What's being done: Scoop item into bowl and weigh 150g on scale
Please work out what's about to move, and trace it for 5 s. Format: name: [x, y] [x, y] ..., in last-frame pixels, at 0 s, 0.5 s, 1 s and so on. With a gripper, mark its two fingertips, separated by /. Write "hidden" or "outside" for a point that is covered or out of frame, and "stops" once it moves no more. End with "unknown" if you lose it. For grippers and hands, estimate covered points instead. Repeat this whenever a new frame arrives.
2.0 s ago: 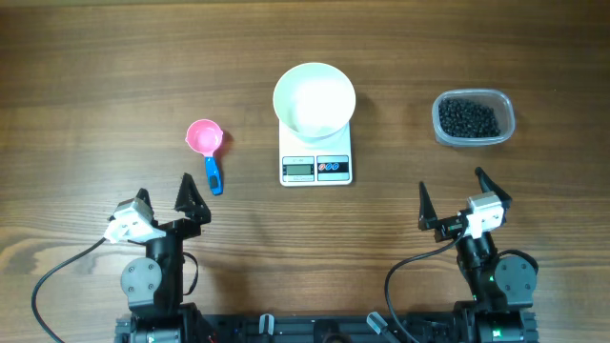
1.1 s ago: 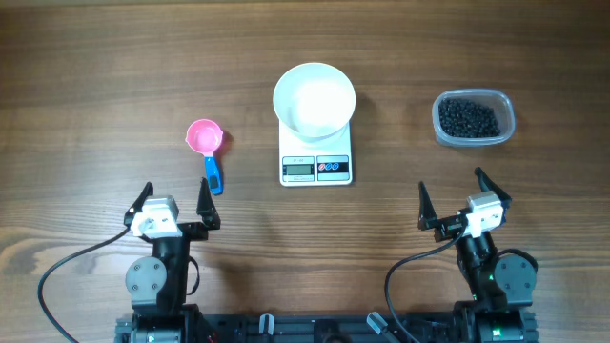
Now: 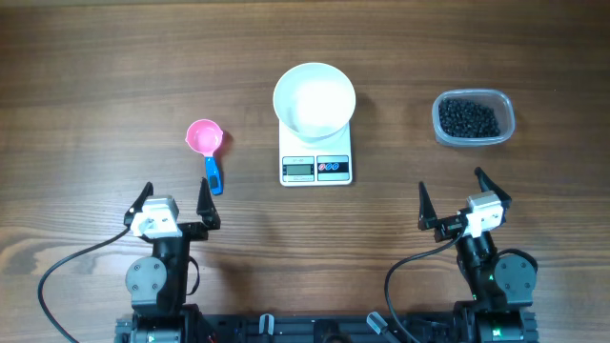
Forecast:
left gripper: [150, 182]/[204, 177] [150, 182]/[204, 177] [190, 179]/[236, 188] [173, 164]/[231, 190] [207, 129]/[244, 153] [281, 132]/[299, 152] [327, 161]/[332, 167] [336, 161]/[339, 164] [335, 163]/[338, 166] stops

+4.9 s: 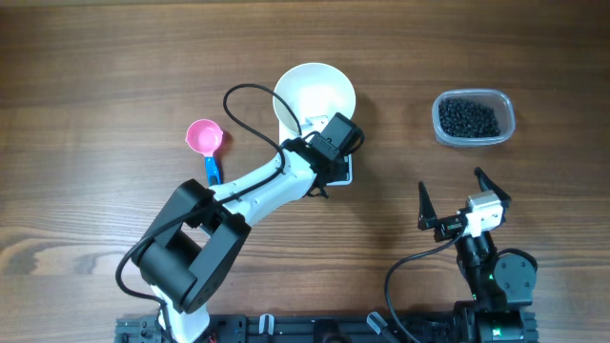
left gripper: [334, 165]/[336, 168] [320, 158]/[325, 163] [238, 162]/[249, 178] [213, 157]/[225, 175] [205, 147]/[220, 168] [203, 136]/[223, 159] [211, 141]/[231, 168] [212, 142]/[228, 167] [210, 150]/[224, 170] [209, 157]/[221, 174] [216, 153]/[227, 168]

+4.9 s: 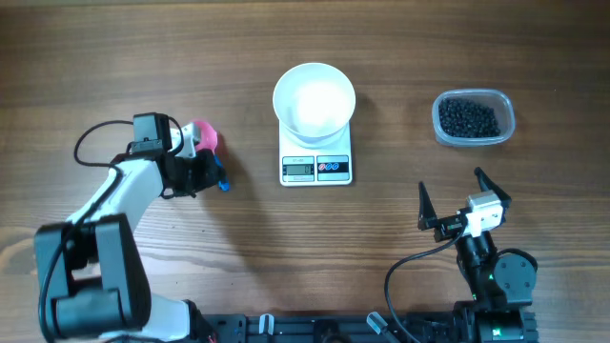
pink scoop with blue handle: [206, 150] [227, 111] [295, 88] [339, 76] [351, 81] [371, 97] [391, 112] [396, 116] stops
left gripper: [210, 158]/[220, 174] [243, 132]/[255, 144] [316, 117]/[325, 124] [365, 109]/[372, 114] [379, 116]/[385, 121] [399, 133]/[406, 138] [419, 150]/[426, 155] [424, 154]/[431, 159] [424, 152]/[431, 157] [418, 142]/[425, 147] [412, 133]/[419, 137]
right gripper: [421, 181]/[478, 168] [421, 181]/[478, 168] [419, 193]/[473, 164] [431, 186]/[477, 158] [454, 161]/[483, 153] [440, 171]/[459, 165] [427, 181]/[435, 178] [424, 182]/[429, 179] [423, 181]/[429, 178] stops

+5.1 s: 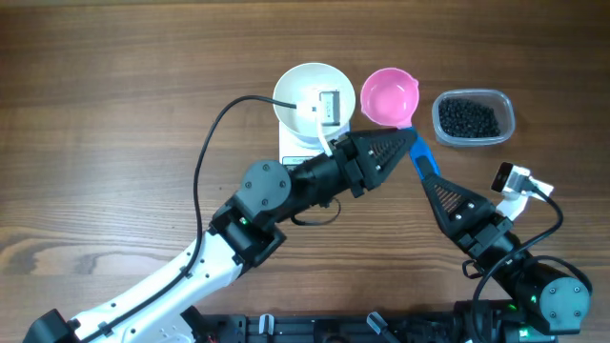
pink scoop with blue handle: [397, 115] [395, 117] [394, 118] [395, 120] [398, 123] [402, 122] [419, 113] [478, 77] [474, 79] [500, 75] [527, 70]
left gripper: [411, 131]/[417, 135] [411, 132]/[417, 137] [411, 132]/[417, 137] [413, 134]/[419, 139] [416, 136]/[421, 142] [420, 136]/[426, 142] [411, 136]/[421, 143] [337, 136]/[360, 148] [245, 148]/[257, 156] [243, 147]/[253, 155] [240, 146]/[250, 153]
right gripper: [423, 178]/[430, 173] [418, 181]/[430, 177] [423, 185]/[436, 175] [428, 188]/[439, 172] [429, 190]/[438, 171] [425, 179]/[433, 167] [433, 163]/[440, 158] [478, 125]/[484, 122] [479, 100]/[484, 96] [504, 95]/[510, 91] [528, 91]/[535, 86]

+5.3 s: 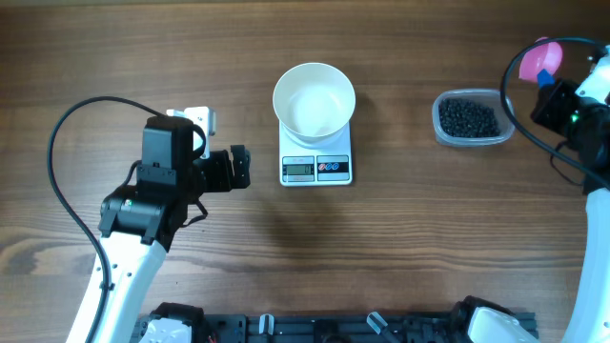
pink scoop with blue handle: [542, 68] [533, 82] [532, 82] [529, 86] [521, 95] [506, 97] [490, 106] [481, 115] [477, 115] [485, 109] [495, 103]
left gripper: [238, 146]/[248, 152] [242, 145]/[255, 152] [273, 154]/[288, 161] [287, 158]/[302, 163] stops
right gripper: [543, 88]/[550, 83] [536, 99]/[542, 94] [535, 100]/[542, 95] [532, 103]/[538, 98] [526, 111]/[531, 105] [513, 109]/[517, 103] [497, 117]/[501, 111] [490, 127]/[495, 122] [490, 130]/[495, 124] [501, 128]/[505, 122] [515, 125]/[519, 119]

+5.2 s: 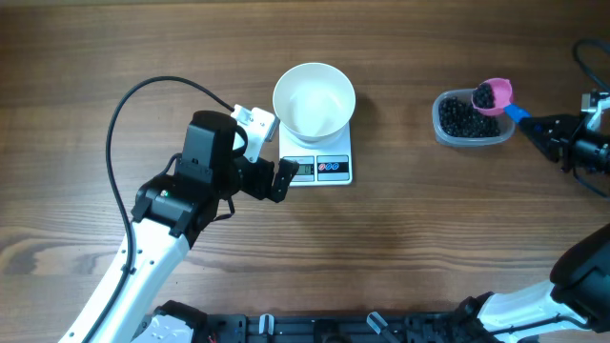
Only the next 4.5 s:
pink scoop with blue handle: [499, 101] [417, 96] [335, 91] [331, 82] [331, 79] [398, 61] [502, 94] [513, 112] [496, 111] [480, 112]
right gripper: [520, 124]/[524, 118] [445, 115]/[448, 109] [370, 106]/[372, 100] [352, 100]/[357, 94] [351, 98]/[356, 92] [416, 81]/[421, 76] [510, 110]/[514, 104] [519, 125]/[523, 119] [510, 114]/[513, 109] [485, 116]/[487, 111]

